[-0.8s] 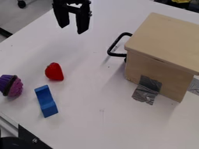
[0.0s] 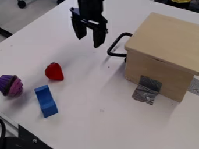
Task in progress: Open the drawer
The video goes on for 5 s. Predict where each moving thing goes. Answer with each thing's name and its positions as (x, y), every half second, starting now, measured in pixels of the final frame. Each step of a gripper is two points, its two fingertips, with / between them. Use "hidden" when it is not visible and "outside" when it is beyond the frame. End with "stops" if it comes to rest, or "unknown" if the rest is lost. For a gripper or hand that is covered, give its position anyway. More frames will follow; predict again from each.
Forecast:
wooden drawer with red front: (160, 57) (160, 57) (160, 57) (160, 57) (160, 57) (160, 57) (160, 57) (158, 57) (156, 56) (153, 55) (147, 53)
black robot gripper: (81, 38)/(97, 47) (88, 47)/(104, 55) (92, 46)/(109, 54) (97, 39)/(114, 46) (98, 39)/(115, 46) (99, 41)/(116, 47) (99, 42)/(116, 48) (101, 44)/(115, 49) (104, 46)/(113, 49) (105, 47)/(110, 49) (100, 45)/(104, 47)

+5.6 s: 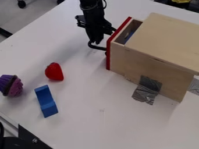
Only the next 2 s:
wooden drawer with red front: (140, 50) (134, 48) (132, 47) stops
black robot gripper: (93, 42)/(98, 44) (87, 39)/(92, 40) (86, 37)/(90, 39) (83, 38)/(90, 40) (74, 33)/(90, 37)

